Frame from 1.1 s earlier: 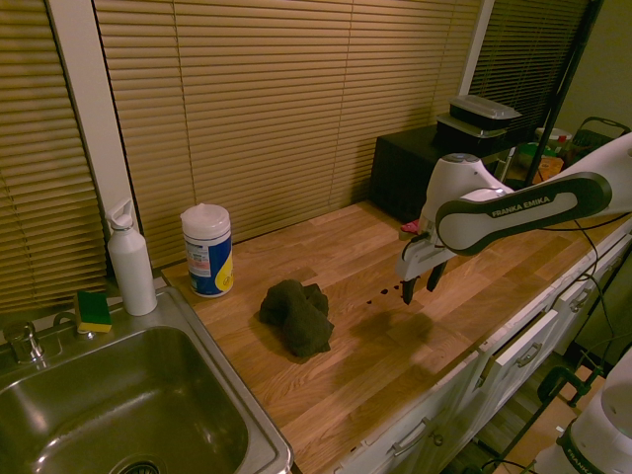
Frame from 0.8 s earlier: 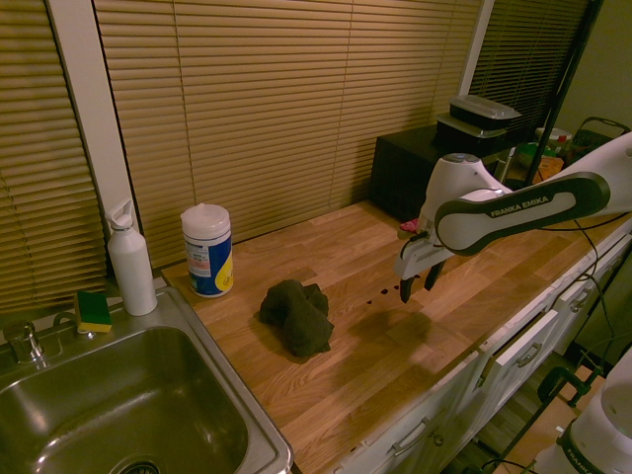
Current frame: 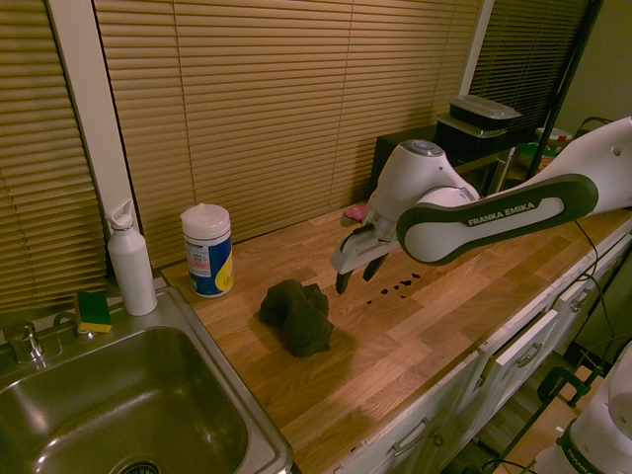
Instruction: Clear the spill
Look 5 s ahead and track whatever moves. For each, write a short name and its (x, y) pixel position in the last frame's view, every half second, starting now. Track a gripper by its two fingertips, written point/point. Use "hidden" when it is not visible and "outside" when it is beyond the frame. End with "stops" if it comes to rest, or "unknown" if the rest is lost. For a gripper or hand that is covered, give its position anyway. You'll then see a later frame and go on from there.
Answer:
dark green cloth: (297, 317) (297, 317) (297, 317) (300, 315) (302, 314) (322, 307) (355, 298) (387, 288) (397, 284) (405, 280) (388, 291)
gripper: (367, 277)/(341, 289) (329, 284)/(300, 297) (313, 296)/(284, 310) (313, 299)/(284, 312) (310, 300)/(291, 309) (324, 290)/(319, 292) (369, 290)/(364, 292) (397, 278)/(393, 279) (425, 266)/(420, 268) (416, 267)/(412, 268) (384, 281)/(380, 283)

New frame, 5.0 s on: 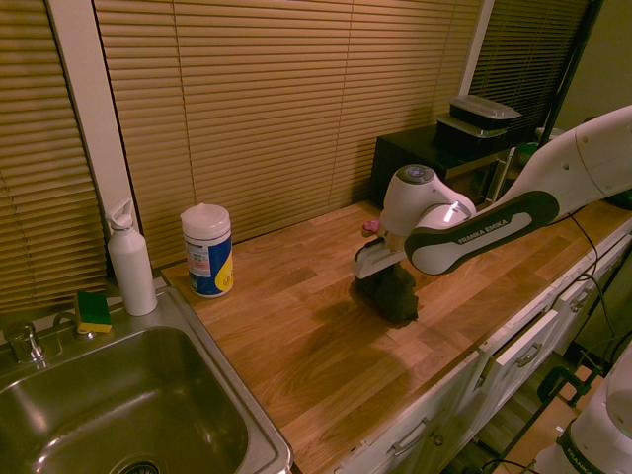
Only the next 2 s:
dark green cloth: (388, 291) (344, 310) (315, 328) stops
gripper: (384, 281)/(380, 283) (336, 300)/(331, 303) (307, 316)/(302, 319) (307, 317)/(302, 321) (314, 304)/(297, 314)

